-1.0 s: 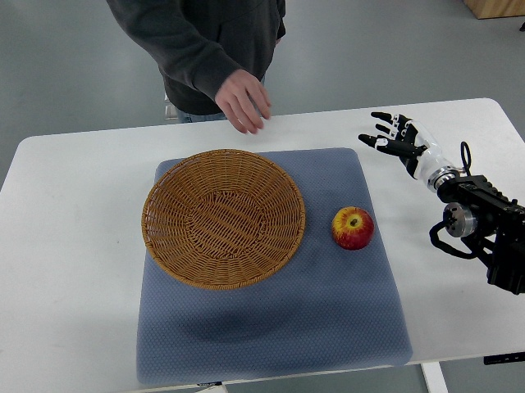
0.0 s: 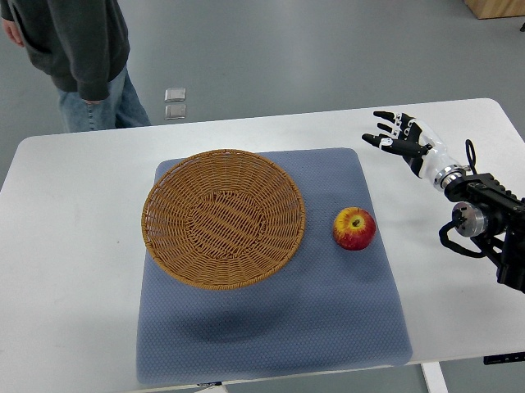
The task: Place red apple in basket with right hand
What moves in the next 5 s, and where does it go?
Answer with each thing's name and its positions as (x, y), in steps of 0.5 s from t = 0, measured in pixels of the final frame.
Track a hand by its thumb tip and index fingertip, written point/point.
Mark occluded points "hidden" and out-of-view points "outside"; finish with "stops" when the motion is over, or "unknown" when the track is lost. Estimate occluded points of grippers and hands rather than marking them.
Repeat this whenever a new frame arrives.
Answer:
red apple: (354, 228) (354, 228) (354, 228) (354, 228) (354, 228) (355, 230) (328, 217) (283, 194) (237, 171) (222, 205) (235, 207)
black and white robot hand: (363, 137)/(374, 114) (375, 144)/(377, 115) (378, 176)/(364, 136) (366, 214)/(343, 171) (364, 237)/(339, 201) (361, 248)/(337, 214) (332, 235)/(309, 201) (286, 212)/(263, 178) (240, 189)/(217, 154) (225, 223)/(202, 194) (224, 215)/(200, 184)

